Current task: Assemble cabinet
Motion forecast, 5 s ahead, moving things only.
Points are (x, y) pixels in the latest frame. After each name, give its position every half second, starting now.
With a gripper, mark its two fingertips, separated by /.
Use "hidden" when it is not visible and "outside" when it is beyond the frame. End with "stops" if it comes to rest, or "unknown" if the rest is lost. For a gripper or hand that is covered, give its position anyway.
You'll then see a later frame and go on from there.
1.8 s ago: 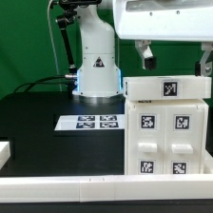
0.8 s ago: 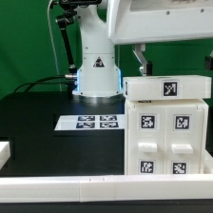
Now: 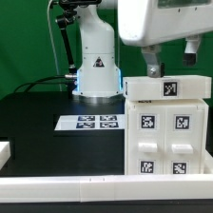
white cabinet top: (167, 88) (167, 88) (167, 88) (167, 88) (167, 88) (166, 88) (166, 89) (167, 90) (166, 91) (163, 91) (162, 91)
gripper: (160, 75)/(187, 65) (173, 78)/(170, 67) (175, 84)/(160, 73) (168, 92)/(155, 79) (164, 91)/(156, 82) (161, 91)/(157, 82) (152, 90)/(167, 83) (146, 89)/(175, 84) (144, 88)/(180, 86) (147, 87)/(185, 88) (151, 86)/(185, 89)

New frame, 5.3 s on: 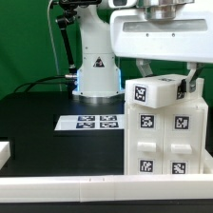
white cabinet top: (163, 91) (171, 90) (177, 87) (168, 90) (165, 91) (163, 91) (164, 92) (165, 92) stops
white cabinet body with doors: (165, 141) (167, 140) (169, 138) (164, 140) (162, 140) stops
gripper: (155, 86)/(185, 90) (165, 85)/(184, 91) (177, 83)/(182, 91) (178, 84)/(178, 92) (175, 75)/(184, 83) (168, 75)/(198, 84) (165, 74)/(204, 80) (165, 75)/outside (162, 74)/outside (162, 76)/outside (162, 81)/(199, 72)

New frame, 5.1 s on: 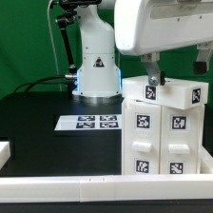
white cabinet top: (165, 92) (165, 92) (166, 92) (168, 92) (170, 92) (171, 92) (171, 92) (172, 92) (174, 92) stops
white cabinet body with doors: (162, 142) (162, 142) (162, 142) (164, 141) (166, 141) (168, 141) (170, 142) (172, 143) stops
gripper: (162, 83)/(198, 74) (150, 94)/(187, 84) (153, 94)/(184, 86) (154, 93)/(182, 87) (151, 92)/(187, 88) (150, 91)/(188, 90) (151, 89)/(186, 90) (157, 87)/(183, 91) (162, 86)/(176, 92) (167, 85)/(168, 92) (167, 86)/(168, 95)

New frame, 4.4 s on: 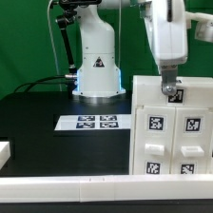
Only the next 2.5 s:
white cabinet top: (175, 92) (174, 92) (172, 93) stops
gripper: (166, 85)/(169, 92) (167, 86)/(167, 93) (166, 85)/(170, 94) (178, 75)/(185, 82) (188, 75)/(198, 83) (189, 75)/(200, 83)

